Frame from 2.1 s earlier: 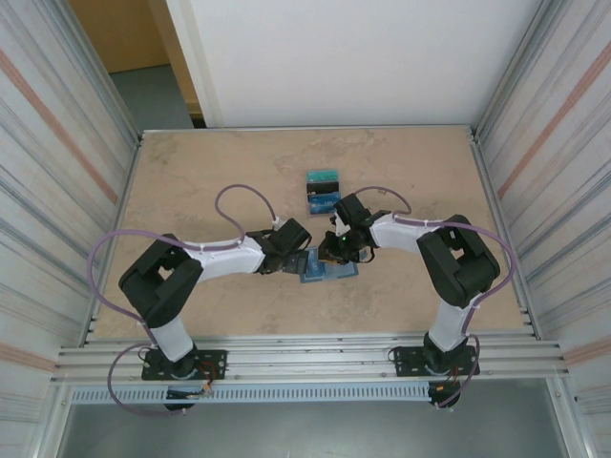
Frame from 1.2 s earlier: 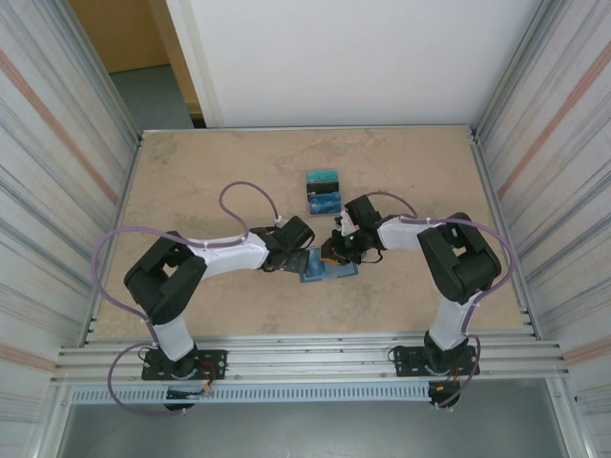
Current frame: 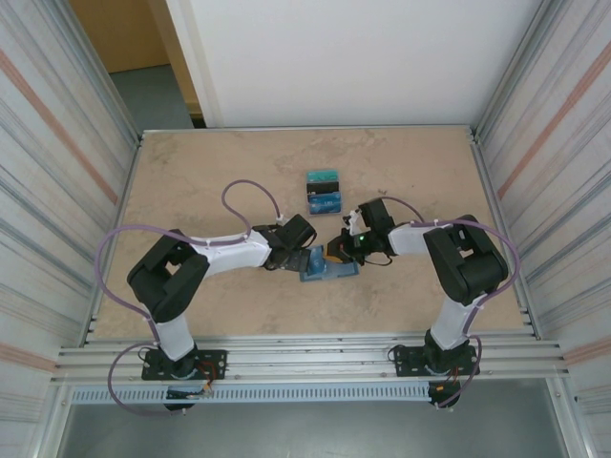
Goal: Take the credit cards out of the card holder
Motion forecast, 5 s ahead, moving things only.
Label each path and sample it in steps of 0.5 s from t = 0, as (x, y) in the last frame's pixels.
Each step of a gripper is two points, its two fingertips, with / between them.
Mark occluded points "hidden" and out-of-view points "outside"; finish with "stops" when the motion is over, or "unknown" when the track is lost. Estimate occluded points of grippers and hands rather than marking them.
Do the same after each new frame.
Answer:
blue credit card: (315, 261) (321, 258) (324, 258) (329, 259) (330, 260) (329, 260) (330, 258) (333, 256) (336, 253) (341, 248) (327, 242)
robot's left gripper: (268, 252)/(300, 259) (269, 251)/(301, 258) (269, 251)/(301, 257) (269, 247)/(300, 255) (279, 237)/(310, 247) (289, 242)/(318, 253) (288, 242)/(318, 253) (288, 242)/(318, 254) (282, 234)/(313, 244) (280, 217)/(311, 228) (300, 216)/(318, 234)
robot's right gripper: (324, 254)/(324, 254) (328, 252)/(329, 252) (334, 252)/(334, 252) (339, 253)/(339, 253) (339, 253)/(339, 253) (338, 254)/(339, 254) (333, 253)/(334, 254) (330, 253)/(331, 254) (337, 247)/(337, 247) (343, 240)/(344, 240) (329, 236)/(329, 235)

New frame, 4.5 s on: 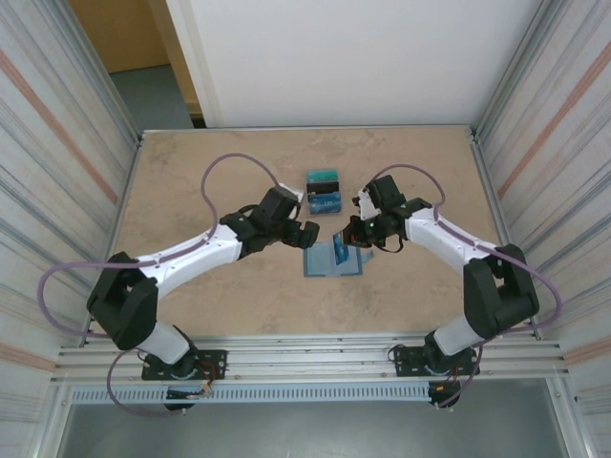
blue credit card: (341, 248) (327, 242) (322, 243) (325, 240) (320, 226) (317, 209) (316, 204) (318, 214) (320, 224) stops
robot's left gripper: (280, 217)/(311, 228) (301, 216)/(318, 234) (314, 229)/(319, 240) (318, 239)/(318, 239) (307, 224)/(307, 224) (304, 209)/(305, 209) (304, 204)/(305, 205) (289, 185)/(300, 202) (315, 201)/(319, 218) (325, 212)/(325, 219) (326, 218)/(326, 225)
robot's right gripper: (343, 240)/(344, 240) (328, 235)/(329, 235) (323, 237)/(323, 236) (326, 231)/(331, 227) (342, 229)/(352, 223) (323, 218)/(327, 215) (319, 214)/(319, 213) (323, 222)/(323, 222) (325, 232)/(326, 232) stops

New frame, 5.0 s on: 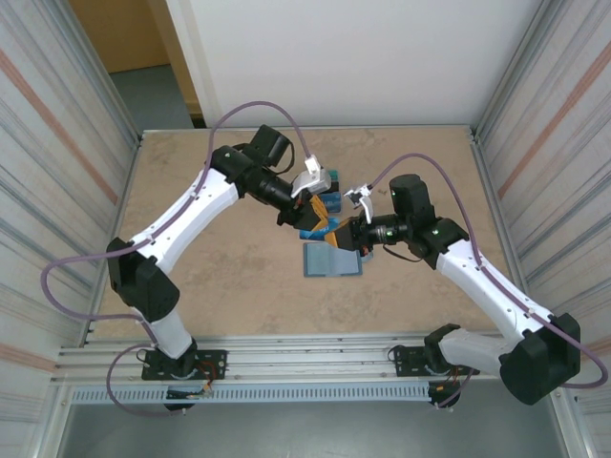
blue credit card: (319, 229) (316, 216) (316, 204) (323, 194) (324, 196) (324, 199) (324, 201) (323, 203) (320, 206) stops
robot's left gripper: (326, 218)/(326, 225) (325, 224)/(325, 224) (318, 195)/(318, 196) (328, 185)/(328, 185) (330, 188)/(331, 189) (332, 190)/(332, 190) (331, 196)/(331, 197) (330, 201)/(330, 201) (325, 207)/(325, 207) (322, 204)/(323, 208) (321, 188)/(324, 198)
robot's right gripper: (326, 235)/(326, 235) (327, 234)/(328, 232) (340, 223)/(356, 214) (361, 208)/(393, 207) (369, 207)/(402, 212) (367, 208)/(400, 213) (365, 209)/(397, 214) (361, 210)/(393, 214) stops

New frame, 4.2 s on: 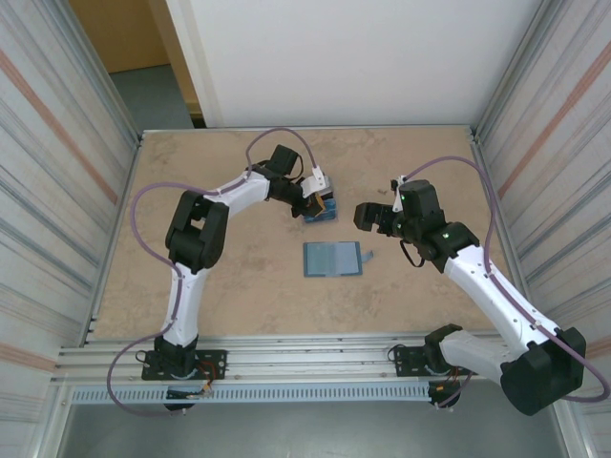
robot's left gripper: (324, 206)/(325, 209) (322, 199)/(323, 204) (311, 179)/(319, 198) (253, 194)/(282, 212) (226, 223)/(259, 227) (225, 227)/(258, 228) (228, 232)/(260, 232) stops
robot's right gripper: (361, 210)/(393, 215) (360, 210)/(393, 214) (350, 218)/(383, 220) (324, 248)/(351, 247) (306, 260)/(323, 256) (309, 265)/(327, 260) stops

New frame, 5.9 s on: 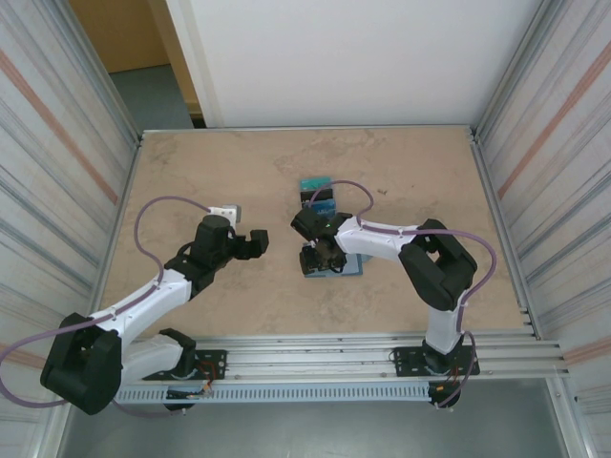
robot's left gripper: (231, 232)/(262, 232) (231, 232)/(262, 232) (233, 227)/(264, 228) (235, 225)/(268, 228) (242, 226)/(275, 232) (252, 236)/(284, 244) (258, 241)/(290, 249) (265, 240)/(296, 249) (264, 240)/(295, 250) (265, 247)/(296, 258) (267, 247)/(297, 258)
robot's right gripper: (309, 267)/(328, 263) (310, 266)/(326, 263) (319, 263)/(328, 261) (334, 253)/(346, 251) (349, 252)/(361, 252) (335, 241)/(343, 243) (328, 250)/(333, 251) (327, 254)/(332, 255) (319, 257)/(325, 258) (316, 259)/(321, 260) (316, 260)/(321, 261)

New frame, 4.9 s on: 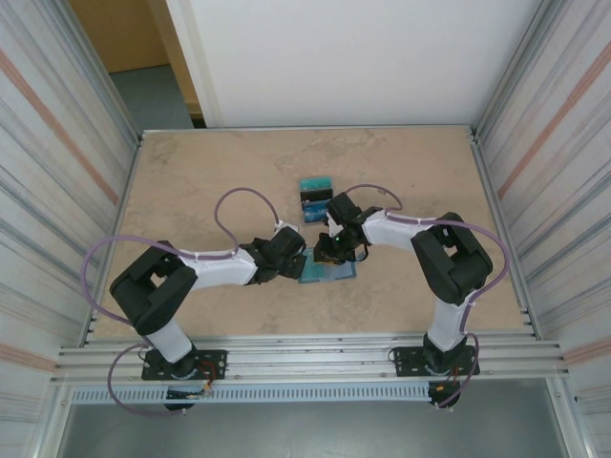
robot's right gripper: (316, 260)/(321, 261) (316, 259)/(319, 260) (316, 257)/(318, 258) (321, 255)/(322, 256) (321, 256)/(322, 256) (320, 255)/(322, 256) (322, 253)/(324, 254) (322, 256)/(325, 259) (320, 258)/(322, 260) (321, 257)/(321, 258) (328, 255)/(328, 256)

